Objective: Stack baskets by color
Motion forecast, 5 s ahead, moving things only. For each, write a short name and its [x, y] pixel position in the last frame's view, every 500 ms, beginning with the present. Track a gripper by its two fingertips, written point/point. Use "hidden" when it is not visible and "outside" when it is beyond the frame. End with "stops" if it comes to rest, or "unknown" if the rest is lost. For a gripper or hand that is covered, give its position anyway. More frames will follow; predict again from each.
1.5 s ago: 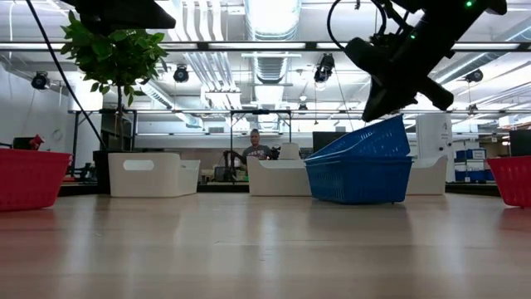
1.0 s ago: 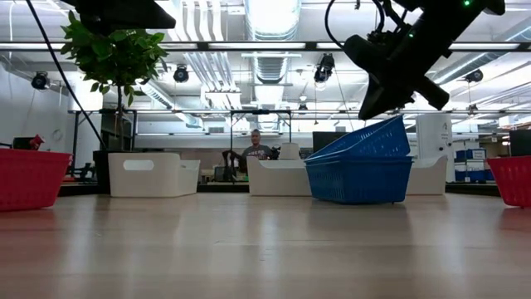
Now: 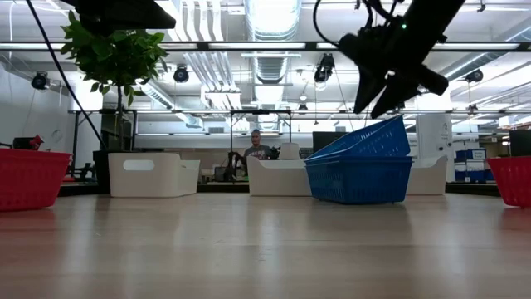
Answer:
blue perforated basket: [360, 149] [362, 149] [364, 149] [361, 148] [357, 145] [356, 147] [355, 150] [356, 159] [358, 172] stops
robot's right gripper: [356, 113]/[370, 117] [353, 128]/[363, 129] [366, 111]/[382, 112] [368, 139]/[381, 138] [373, 137]/[373, 137] [377, 132]/[377, 132] [371, 139]/[371, 139] [369, 143]/[372, 143] [365, 139]/[377, 139] [380, 97]/[386, 102] [482, 71]/[477, 87]

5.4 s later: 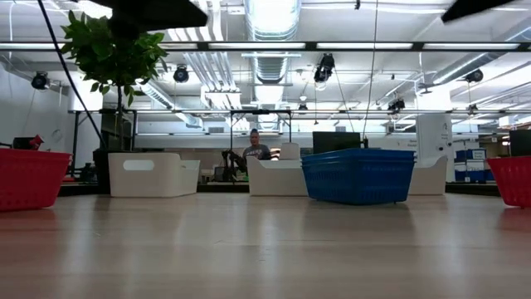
white plastic basket: [292, 177] [292, 177] [292, 177] [292, 177] [292, 177] [292, 177] [292, 177] [292, 177] [295, 171] [307, 142] [327, 118]
robot's left gripper: [206, 22]/[206, 22] [271, 23]/[271, 23] [301, 37]/[301, 37] [293, 51]/[293, 51] [278, 18]/[278, 18] [250, 13]/[250, 13] [225, 9]/[225, 9] [226, 15]/[226, 15] [226, 4]/[226, 4] stops
robot's right gripper: [464, 13]/[448, 20] outside [395, 21]/[395, 21] [369, 56]/[369, 56] [345, 65]/[346, 66] [308, 94]/[308, 97] [284, 146]/[285, 145] [290, 176]/[291, 174] [290, 182]/[290, 182] [293, 153]/[293, 153] [329, 111]/[329, 111]

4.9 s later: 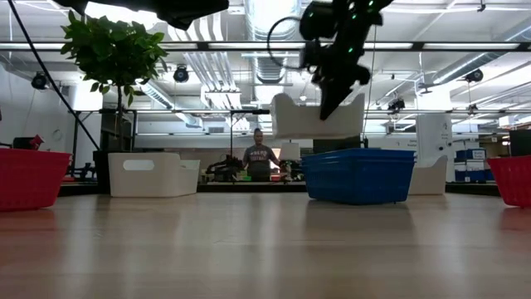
white plastic basket: [318, 119] [365, 117] [391, 128] [395, 142] [395, 155] [396, 165] stops
robot's left gripper: [226, 4]/[226, 4] [226, 4]/[226, 4] [226, 4]/[226, 4] [226, 4]/[226, 4] [226, 4]/[226, 4] [226, 4]/[226, 4] [226, 4]/[226, 4] [226, 4]/[226, 4] [237, 42]/[237, 42] [247, 71]/[248, 71] [216, 135]/[216, 135]
robot's right gripper: [321, 119]/[321, 119] [369, 110]/[369, 110] [396, 130]/[396, 130] [397, 143]/[397, 143] [397, 150]/[397, 150] [401, 141]/[398, 141] [397, 156]/[397, 156] [389, 136]/[389, 136] [364, 81]/[364, 81] [366, 79]/[366, 79] [380, 66]/[380, 66]

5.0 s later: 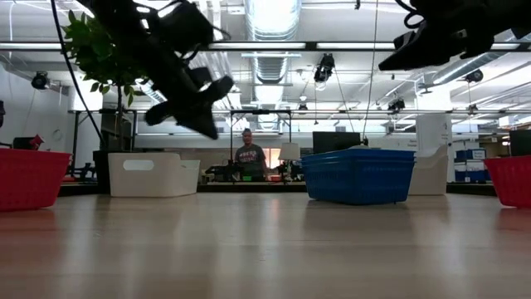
white plastic basket: [154, 175] [154, 175] [154, 175] [154, 175] [154, 175] [158, 175] [185, 174] [210, 174] [220, 175] stops
robot's left gripper: [216, 135]/[216, 135] [192, 146]/[192, 146] [189, 150]/[192, 150] [183, 159]/[195, 161] [184, 169]/[196, 171] [187, 171]/[194, 173] [201, 176]/[202, 176] [212, 182]/[213, 182] [217, 183]/[217, 183] [222, 178]/[224, 180] [234, 121]/[236, 121]
robot's right gripper: [380, 66]/[380, 66] [384, 81]/[384, 81] [386, 86]/[386, 86] [387, 90]/[387, 90] [387, 90]/[387, 90] [387, 90]/[387, 90] [387, 90]/[387, 90] [387, 90]/[387, 90] [387, 90]/[387, 90] [386, 89]/[386, 89] [369, 89]/[369, 89]

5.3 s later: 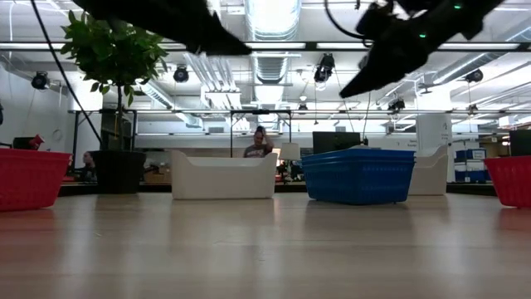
white plastic basket: [223, 176] [223, 176] [223, 176] [223, 176] [226, 167] [231, 152] [271, 121] [331, 109] [365, 114] [380, 122] [394, 130]
robot's left gripper: [247, 54]/[249, 53] [234, 21]/[237, 17] outside outside outside stops
robot's right gripper: [341, 94]/[341, 94] [279, 97]/[279, 98] [234, 138]/[236, 135] [228, 165]/[231, 160] [228, 179]/[229, 177] [232, 161]/[232, 161] [273, 114]/[273, 114] [340, 108]/[340, 108] [384, 112]/[384, 112] [398, 114]/[398, 114] [404, 123]/[404, 123]

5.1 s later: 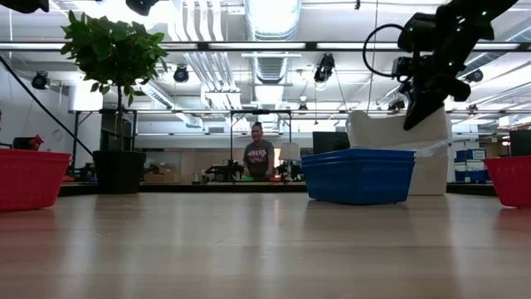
white plastic basket: [397, 132] [397, 138] [398, 144] stops
robot's right gripper: [404, 127]/[404, 127] [401, 135]/[401, 135] [405, 138]/[403, 137] [405, 125]/[404, 124] [425, 104]/[425, 104] [435, 115]/[435, 115] [434, 111]/[434, 111] [423, 96]/[423, 96] [394, 94]/[394, 96] [380, 128]/[378, 127] [385, 147]/[383, 144]

